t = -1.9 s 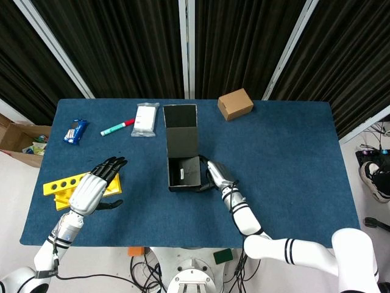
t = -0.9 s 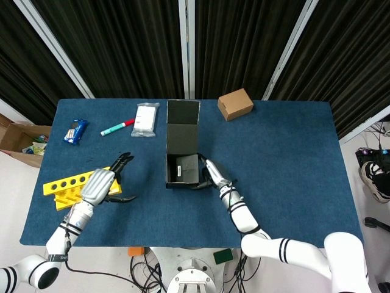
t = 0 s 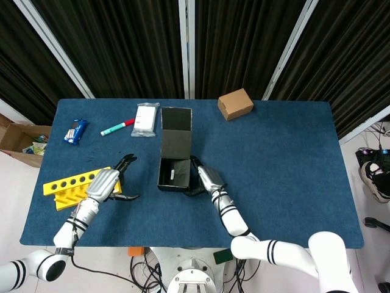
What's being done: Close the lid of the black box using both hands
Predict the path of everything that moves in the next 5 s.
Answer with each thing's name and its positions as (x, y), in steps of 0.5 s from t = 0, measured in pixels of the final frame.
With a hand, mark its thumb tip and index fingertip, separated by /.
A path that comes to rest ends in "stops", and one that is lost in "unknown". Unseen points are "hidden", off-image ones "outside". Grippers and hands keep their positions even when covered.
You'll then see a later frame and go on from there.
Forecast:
black box with hinged lid: (175, 150) (176, 151) (178, 150) (179, 150) (179, 151) (181, 154) (185, 159) stops
left robot hand: (140, 195)/(136, 158) (146, 195)/(150, 156) (155, 193)/(160, 155) (161, 190)/(164, 153) (165, 189)/(165, 155) (168, 192)/(166, 159) (168, 197)/(169, 163) stops
right robot hand: (184, 193)/(191, 157) (217, 186)/(223, 146) (239, 181)/(248, 139) (248, 180)/(258, 138) (246, 183)/(255, 141) (236, 191)/(232, 154) (216, 191)/(198, 170) (207, 197)/(189, 181) (198, 197)/(181, 183) (196, 198)/(182, 187) (194, 198)/(182, 187)

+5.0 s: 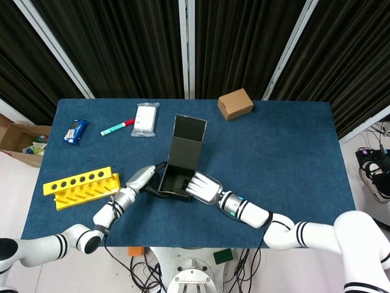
black box with hinged lid: (182, 159) (182, 158) (182, 159) (183, 160) (182, 161) (178, 167) (173, 175) (172, 177) (173, 177) (175, 176) (177, 173)
left robot hand: (168, 196)/(167, 162) (167, 196)/(167, 162) (167, 198)/(167, 161) (167, 198)/(168, 162) (168, 196)/(168, 163) (167, 193)/(169, 159) (161, 189)/(168, 154) (154, 190)/(164, 153) (146, 196)/(147, 158) (142, 203)/(139, 164) (142, 204)/(140, 165)
right robot hand: (194, 198)/(182, 187) (195, 194)/(177, 181) (207, 193)/(188, 169) (222, 190)/(210, 161) (214, 177)/(214, 152) (190, 173)/(189, 144) (185, 191)/(173, 157) (186, 194)/(171, 158) (180, 191)/(167, 156) (178, 191)/(166, 160) (180, 187)/(171, 167)

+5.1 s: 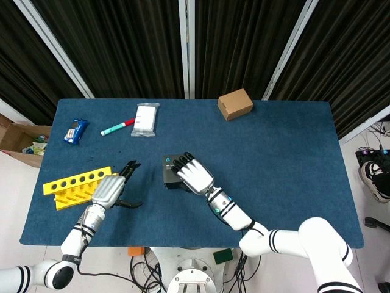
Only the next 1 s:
left robot hand: (143, 203)/(141, 164) (133, 199)/(133, 157) (74, 186)/(65, 146)
right robot hand: (180, 186)/(172, 168) (190, 180)/(179, 162) (273, 162)/(268, 132)

